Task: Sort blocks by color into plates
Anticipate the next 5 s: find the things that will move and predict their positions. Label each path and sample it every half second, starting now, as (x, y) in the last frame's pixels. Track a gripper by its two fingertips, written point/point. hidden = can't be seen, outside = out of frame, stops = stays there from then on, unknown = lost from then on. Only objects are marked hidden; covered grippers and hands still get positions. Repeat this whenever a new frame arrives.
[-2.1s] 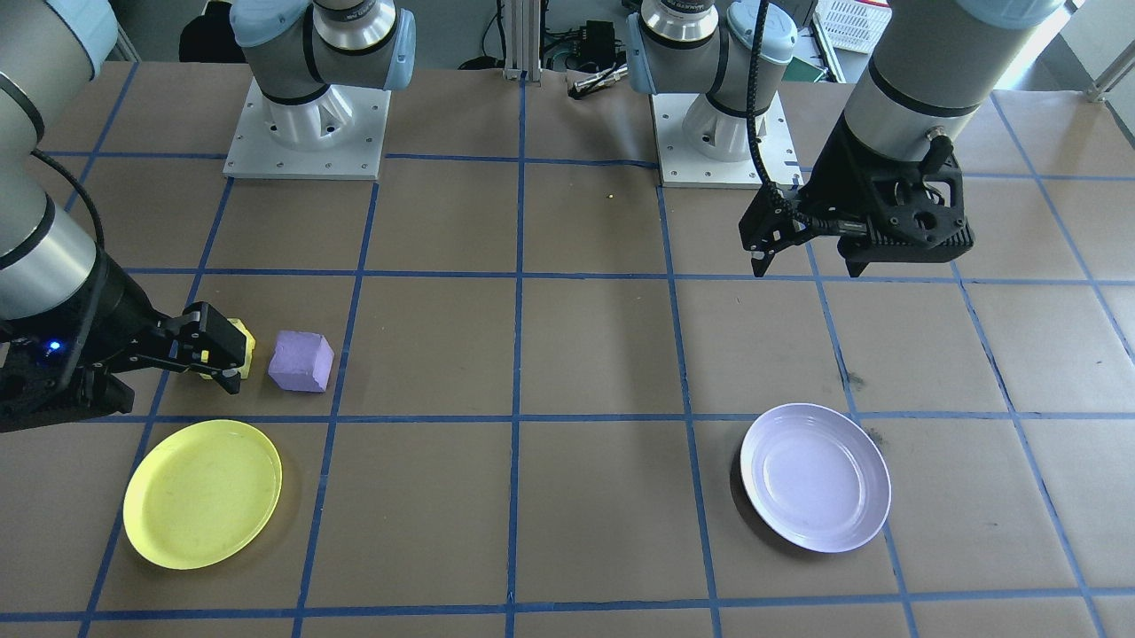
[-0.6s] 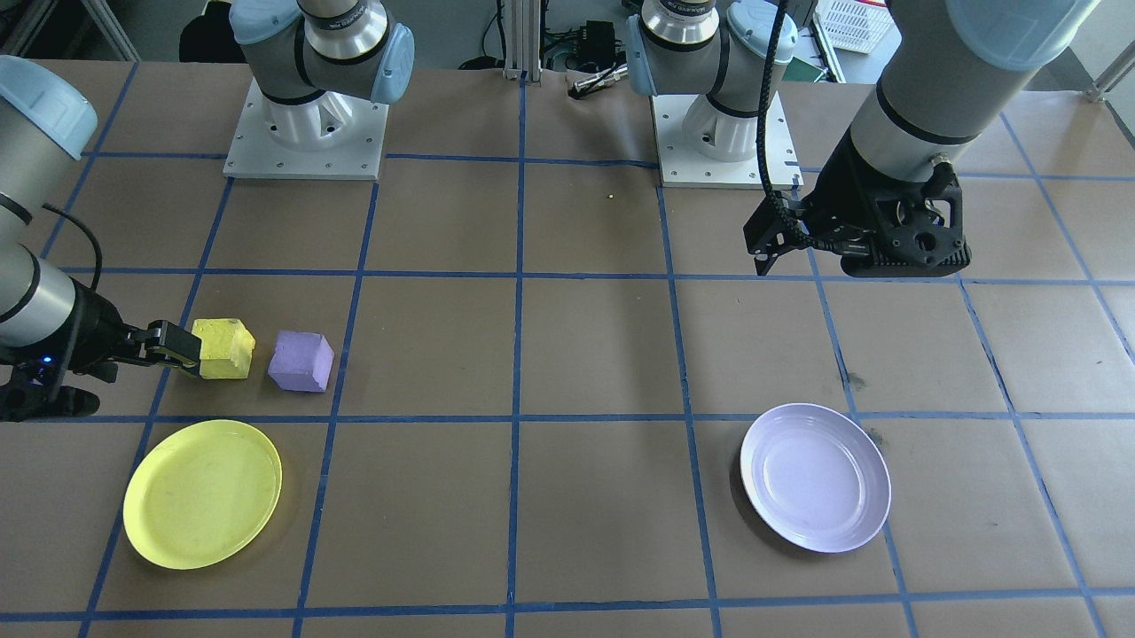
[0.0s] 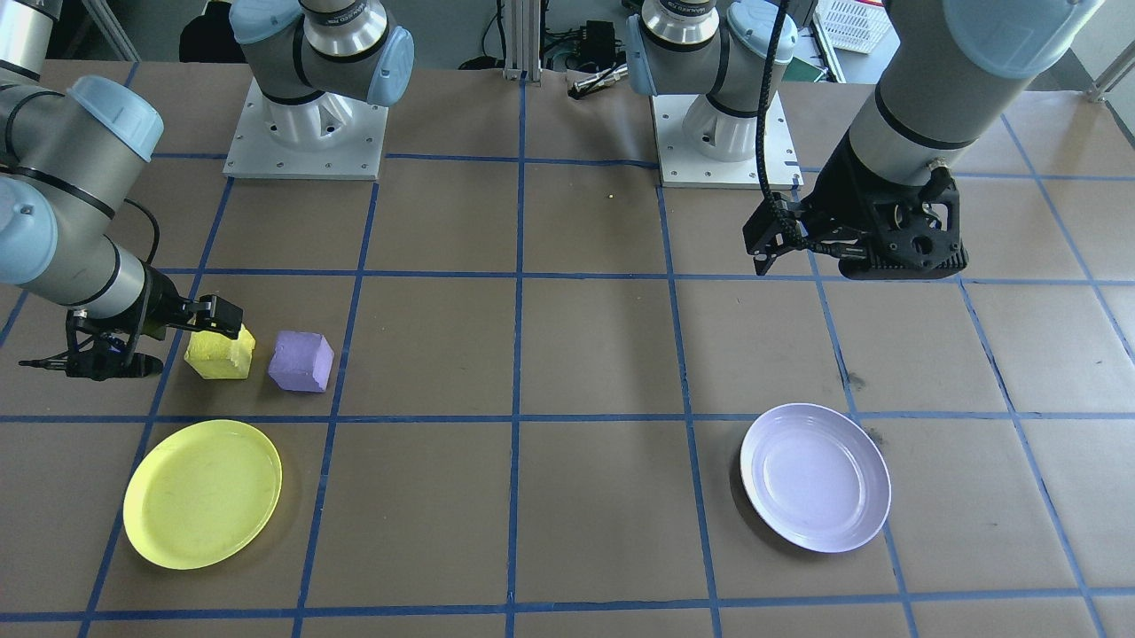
yellow block: (220, 353) (218, 353) (216, 354) (207, 352) (183, 345) (157, 404) (163, 443) (183, 469) (193, 482) stops
robot's right gripper: (233, 333)/(165, 333) (241, 341)/(175, 340) (227, 349)/(198, 348) (216, 347)/(211, 346) (189, 339)/(186, 339) (143, 398)/(138, 398) (181, 460)/(164, 461) (222, 475)/(147, 475) (213, 465)/(134, 463) (281, 404)/(202, 396) (323, 375)/(253, 368)

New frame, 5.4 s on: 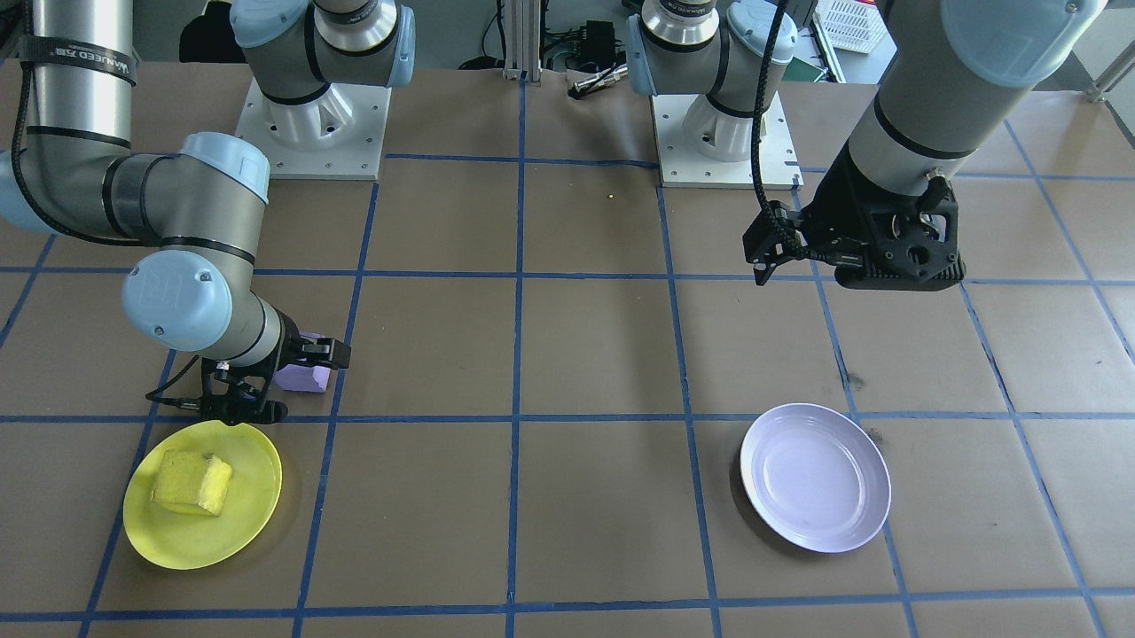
purple block: (301, 362) (304, 373) (306, 384) (324, 392) (477, 380) (577, 370) (599, 365) stops
robot's left gripper: (848, 279)/(763, 278) (843, 253)/(757, 250) (848, 263)/(762, 261) (849, 286)/(763, 285) (850, 287)/(764, 287) (854, 267)/(767, 267) (868, 253)/(780, 256) (861, 279)/(775, 281) (790, 339)/(708, 330) (716, 391)/(645, 358) (691, 410)/(633, 366)
robot's right gripper: (334, 362)/(267, 356) (319, 346)/(308, 345) (311, 353)/(310, 353) (323, 370)/(323, 370) (478, 365)/(478, 365) (611, 347)/(599, 342) (635, 361)/(582, 332) (632, 372)/(578, 342) (533, 374)/(465, 353) (356, 338)/(269, 333) (322, 225)/(232, 219)

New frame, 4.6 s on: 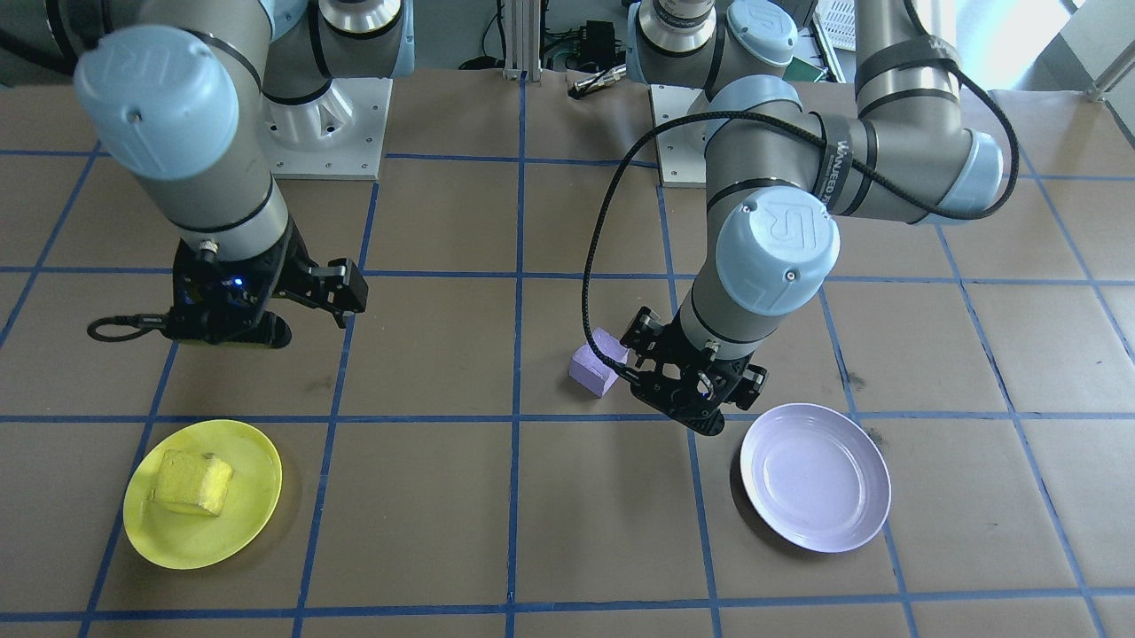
purple block: (599, 362) (599, 362) (599, 362) (599, 362) (607, 361) (626, 359) (645, 357) (727, 384) (805, 422) (813, 438) (819, 454)
robot's left gripper: (710, 399)/(643, 363) (688, 404)/(631, 361) (662, 373)/(612, 333) (635, 364)/(586, 324) (620, 366)/(582, 334) (601, 356)/(601, 356) (613, 341)/(613, 341) (739, 364)/(739, 364) (830, 419)/(830, 419) (835, 439)/(829, 437) (858, 456)/(794, 435)
robot's right gripper: (341, 317)/(253, 312) (320, 215)/(229, 209) (297, 192)/(197, 187) (293, 192)/(192, 187) (298, 207)/(198, 203) stops

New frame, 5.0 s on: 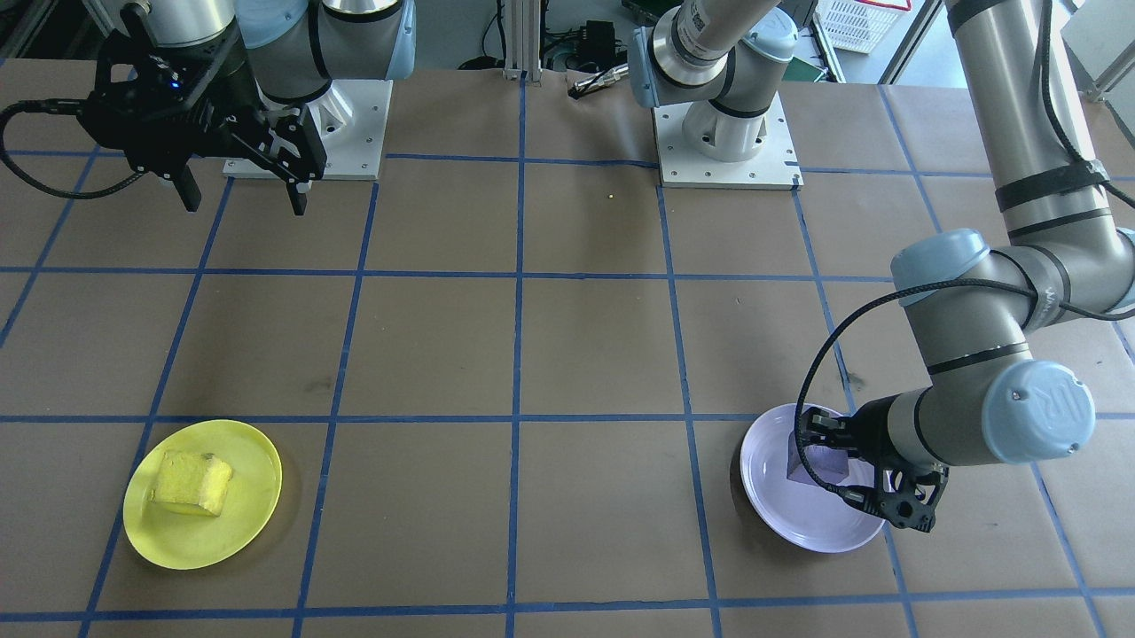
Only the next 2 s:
robot's left gripper: (857, 456)/(793, 435) (887, 447)/(816, 427) (904, 391)/(825, 383) (857, 345)/(773, 348) (842, 330)/(754, 332)

